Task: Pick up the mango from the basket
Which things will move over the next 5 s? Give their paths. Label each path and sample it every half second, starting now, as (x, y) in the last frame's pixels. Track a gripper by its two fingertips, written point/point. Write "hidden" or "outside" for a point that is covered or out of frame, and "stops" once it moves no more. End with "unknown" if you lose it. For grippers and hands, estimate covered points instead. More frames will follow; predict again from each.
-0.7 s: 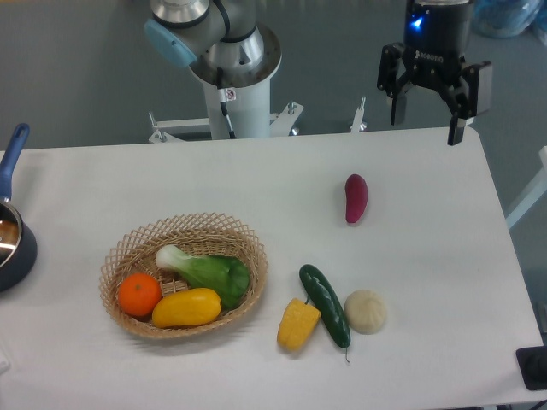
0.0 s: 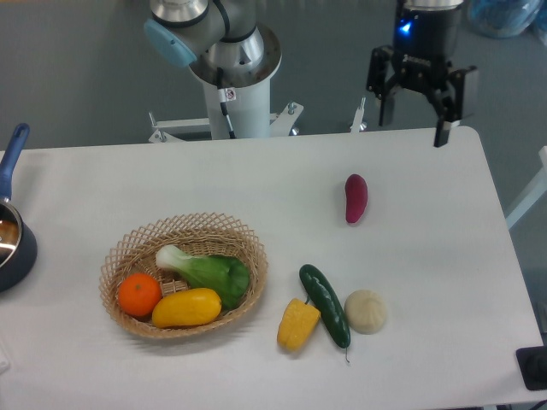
gripper: (444, 140)/(391, 121) (390, 158)/(339, 143) (296, 211)/(257, 184) (232, 258)/(195, 230) (222, 286)/(196, 252) (216, 309)/(194, 273) (213, 317)/(192, 281) (217, 323)/(196, 287) (217, 327)/(197, 291) (209, 320)/(197, 297) (209, 313)/(197, 292)

